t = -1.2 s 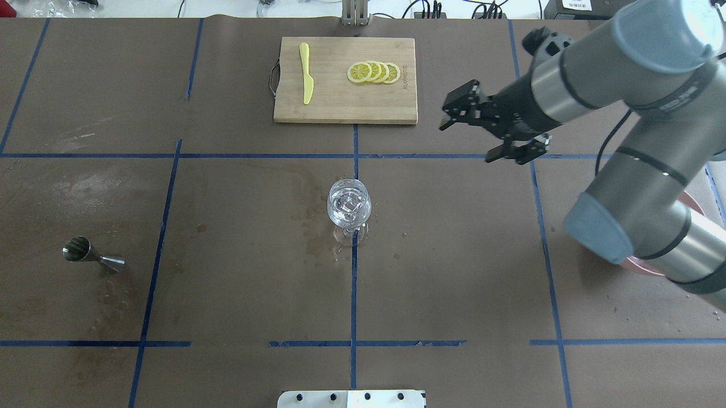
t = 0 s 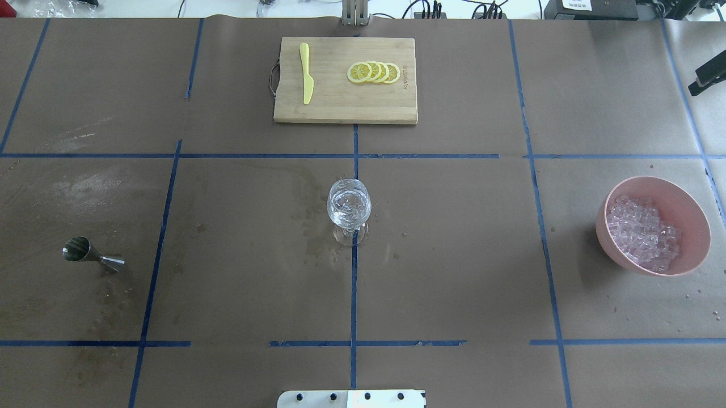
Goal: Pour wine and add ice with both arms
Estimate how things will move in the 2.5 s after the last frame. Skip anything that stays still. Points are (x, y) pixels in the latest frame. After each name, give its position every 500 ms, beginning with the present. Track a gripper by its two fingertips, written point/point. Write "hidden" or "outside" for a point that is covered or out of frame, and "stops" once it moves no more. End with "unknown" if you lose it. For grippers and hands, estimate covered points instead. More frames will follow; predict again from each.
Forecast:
robot's right gripper: (695, 90)/outside (697, 93)/outside (700, 103)/outside (704, 107)/outside stops

